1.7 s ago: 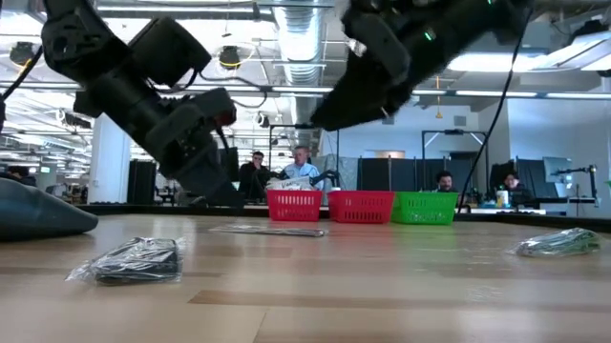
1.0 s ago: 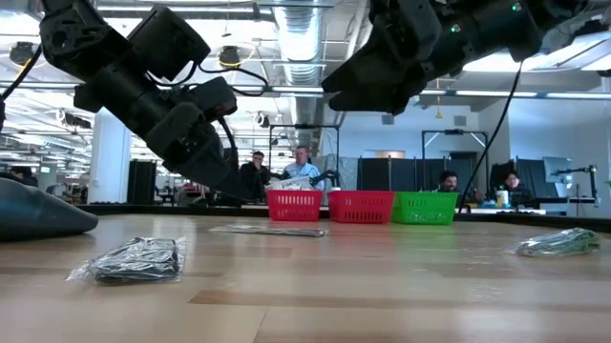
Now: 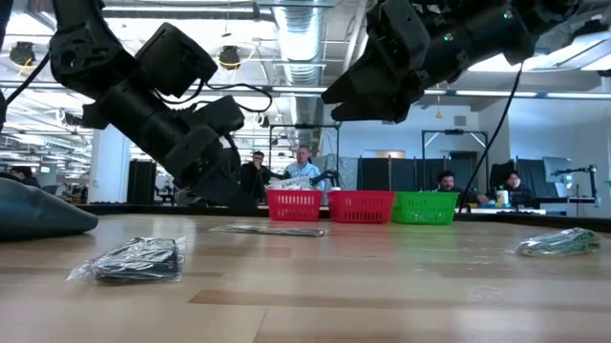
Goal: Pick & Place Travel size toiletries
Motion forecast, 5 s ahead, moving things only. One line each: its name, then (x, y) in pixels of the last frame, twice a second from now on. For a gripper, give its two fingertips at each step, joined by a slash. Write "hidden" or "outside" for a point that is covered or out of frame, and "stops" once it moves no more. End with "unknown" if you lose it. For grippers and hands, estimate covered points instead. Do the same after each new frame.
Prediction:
black comb in clear wrapper: (268, 231) (276, 231) (278, 231) (277, 232) (277, 233) (277, 233) (279, 233) (283, 232) stops
robot's left gripper: (257, 211)/(257, 211) (272, 224)/(272, 224) (265, 219)/(265, 219) (250, 229)/(250, 229) (252, 212)/(252, 212) (251, 215)/(251, 215) (253, 227)/(253, 227) (250, 235)/(250, 235) (245, 239)/(245, 239) (251, 248)/(251, 248) (256, 233)/(256, 233)
robot's right gripper: (324, 100)/(330, 117) (330, 106)/(334, 120) (335, 114)/(337, 125) (337, 119)/(340, 129) (342, 122)/(342, 132) (313, 172)/(310, 168) (309, 204)/(306, 195) (311, 224)/(308, 211) (310, 221)/(309, 207) (311, 221)/(310, 205) (317, 227)/(316, 210)

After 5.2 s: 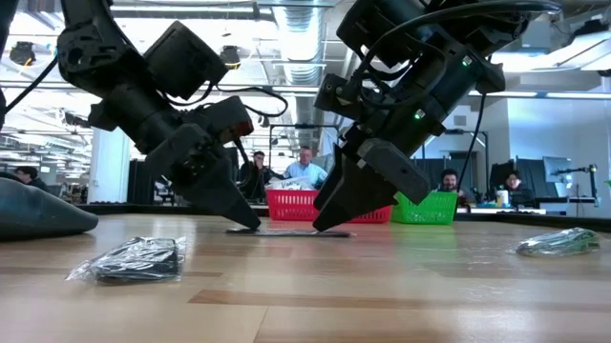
black comb in clear wrapper: (288, 232) (289, 232) (289, 232) (290, 232) (291, 231) (293, 224) (295, 217) (296, 216) (320, 198) (349, 175) hidden
robot's left gripper: (256, 228)/(256, 228) (256, 227)/(256, 227) (273, 188)/(273, 188) (270, 209)/(270, 209) (270, 226)/(270, 226) (262, 244)/(262, 244) (261, 245)/(261, 245) (262, 244)/(262, 244) (247, 155)/(247, 155) (238, 147)/(238, 147) (239, 148)/(239, 148)
robot's right gripper: (317, 226)/(315, 210) (313, 223)/(312, 207) (312, 223)/(312, 207) (313, 223)/(312, 207) (313, 223)/(313, 208) (320, 229)/(318, 212) (315, 224)/(318, 209) (318, 238)/(318, 236) (337, 177)/(337, 177) (363, 167)/(363, 167) (359, 196)/(360, 196)

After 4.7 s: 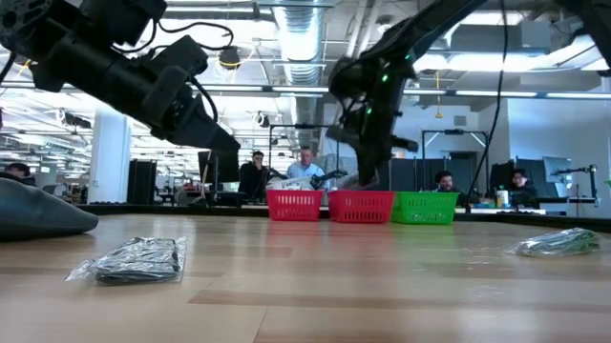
dark gray toiletry pouch: (36, 212) (36, 212) (36, 212) (36, 212) (36, 212) (36, 212) (36, 212) (42, 214) (48, 215) (82, 164) (132, 97)
robot's left gripper: (239, 148)/(239, 148) (239, 148)/(239, 148) (236, 146)/(236, 146) (219, 149)/(219, 149) (108, 162)/(108, 162) outside (28, 172)/(20, 153) outside (18, 237)/(2, 239) (82, 191)/(74, 182) (163, 102)/(152, 75)
robot's right gripper: (363, 183)/(363, 183) (360, 196)/(366, 195) (345, 148)/(361, 148) (344, 26)/(348, 40) outside/(361, 2) (360, 19)/(359, 25) (361, 22)/(361, 28) (362, 23)/(361, 28) (362, 23)/(361, 28) (356, 17)/(357, 24) outside

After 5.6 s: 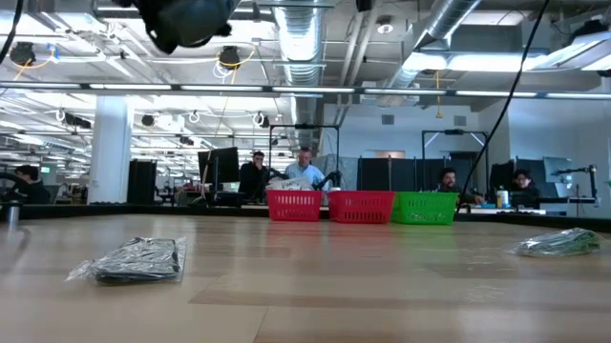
robot's left gripper: (227, 28)/outside outside outside outside outside outside outside outside outside outside outside

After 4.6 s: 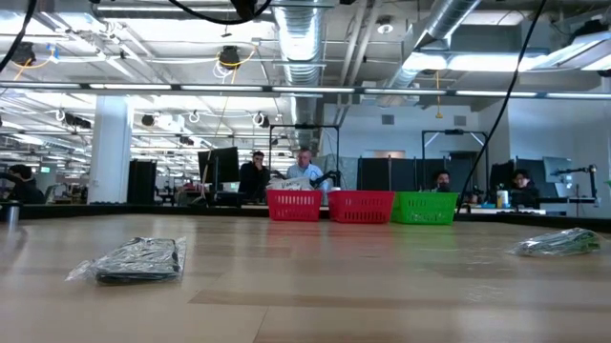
dark gray toiletry pouch: hidden hidden (287, 3) (316, 5) (411, 19) (495, 38) hidden hidden hidden hidden hidden
robot's left gripper: outside outside outside outside (265, 0)/outside (264, 2)/outside (263, 4)/outside (262, 0)/outside stops
robot's right gripper: outside outside outside outside outside/(374, 1) (523, 48)/(529, 75) outside outside outside outside outside

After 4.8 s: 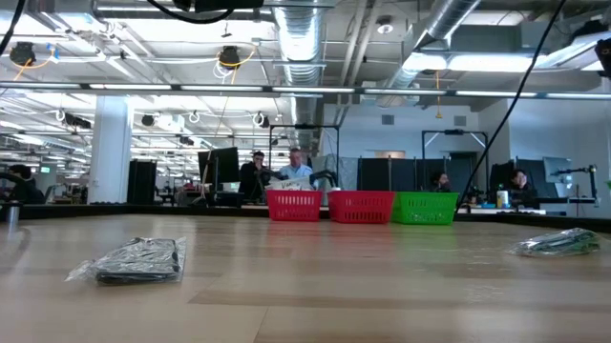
white plastic-wrapped packet: hidden hidden hidden hidden hidden hidden hidden hidden hidden (29, 216) (131, 212)
robot's left gripper: outside outside outside outside outside outside (72, 142)/(42, 118) outside outside outside (113, 179)/(106, 177)
robot's right gripper: outside outside (562, 21)/(552, 61) outside outside outside outside stops

